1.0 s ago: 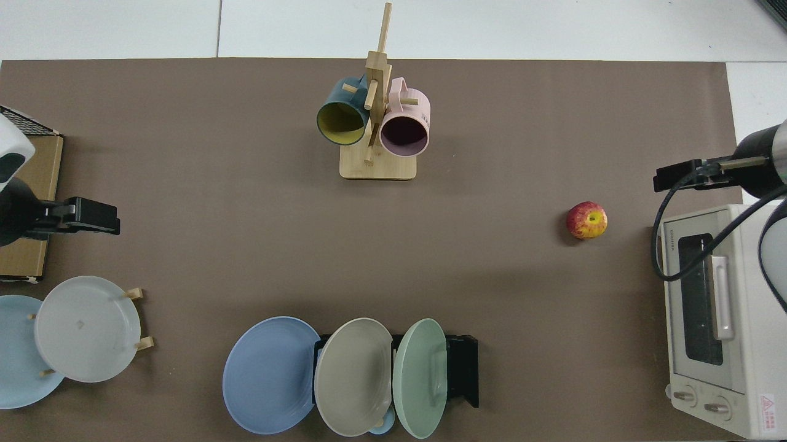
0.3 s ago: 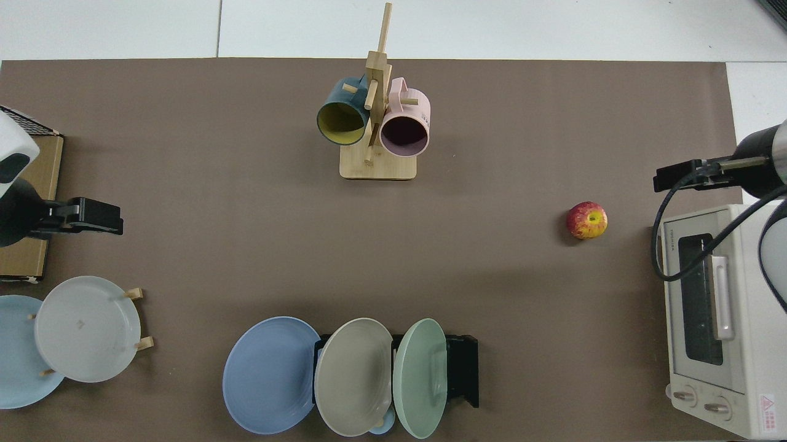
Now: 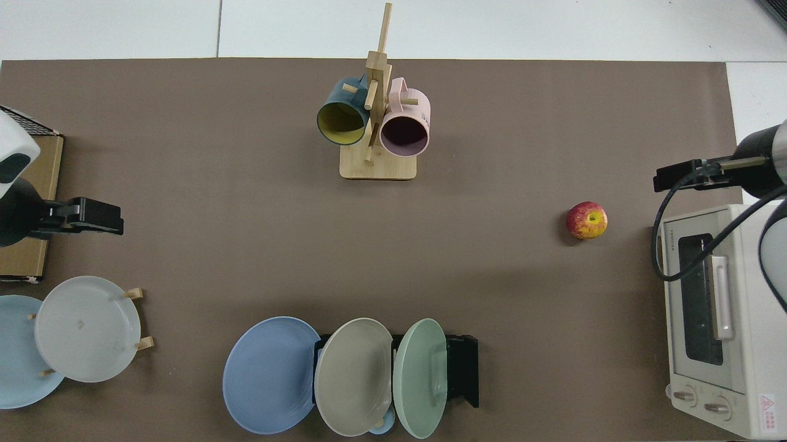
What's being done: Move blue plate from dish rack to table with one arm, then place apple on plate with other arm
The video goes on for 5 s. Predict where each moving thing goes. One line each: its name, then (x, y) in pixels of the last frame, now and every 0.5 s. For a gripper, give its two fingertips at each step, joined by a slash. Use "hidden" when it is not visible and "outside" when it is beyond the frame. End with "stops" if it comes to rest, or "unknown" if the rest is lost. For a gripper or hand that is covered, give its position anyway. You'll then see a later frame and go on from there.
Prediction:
blue plate: (272, 374) (272, 374) (272, 374) (272, 374) (272, 374) (272, 374) (276, 372) (259, 342) (255, 282) (332, 231) (382, 244)
red and yellow apple: (587, 221) (587, 221) (587, 221) (587, 221) (587, 221) (587, 221) (587, 221) (587, 221) (589, 219) (604, 211) (627, 203)
robot's left gripper: (117, 228)/(50, 233) (164, 251)/(94, 254) (228, 336)/(163, 347) (242, 352)/(183, 366) (251, 363)/(195, 374) (236, 368)/(218, 371) (232, 376)/(228, 377) (217, 375)/(213, 376) (195, 291)/(190, 293) (291, 248)/(288, 250) (348, 268)/(346, 270)
robot's right gripper: (721, 181)/(659, 185) (721, 181)/(659, 185) (721, 181)/(659, 185) (721, 181)/(658, 185) (673, 199)/(617, 204) (631, 202)/(584, 206) (612, 205)/(568, 208) (601, 215)/(560, 218) (595, 217)/(565, 219) (609, 205)/(577, 207) (648, 191)/(610, 194)

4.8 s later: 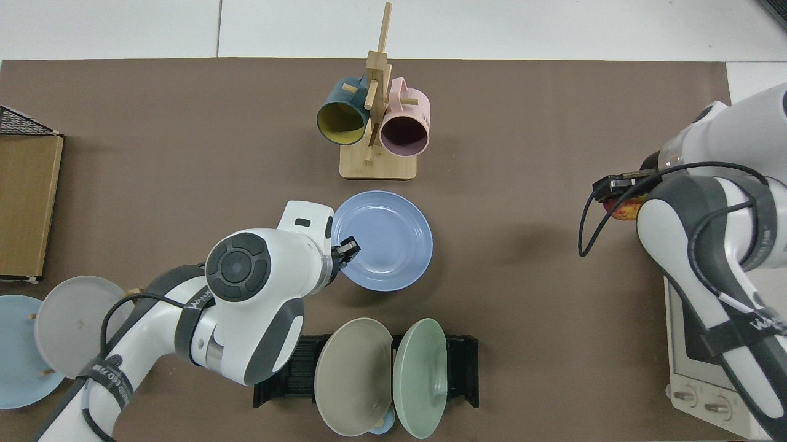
red and yellow apple: (626, 203) (628, 203) (580, 212) (512, 225) hidden hidden hidden (385, 268) stops
robot's left gripper: (341, 262)/(338, 264) (348, 271)/(344, 273) (338, 249)/(306, 268) (246, 241)/(190, 257) (125, 240)/(56, 247) (139, 231)/(72, 237) (132, 219)/(66, 226) stops
robot's right gripper: (638, 195)/(601, 197) (639, 195)/(601, 198) (591, 205)/(553, 207) (523, 220)/(485, 217) (443, 245)/(407, 237) (407, 261)/(375, 253) (403, 268)/(373, 258) (406, 258)/(363, 244) (450, 234)/(400, 223) (594, 199)/(538, 196) (684, 196)/(626, 198)

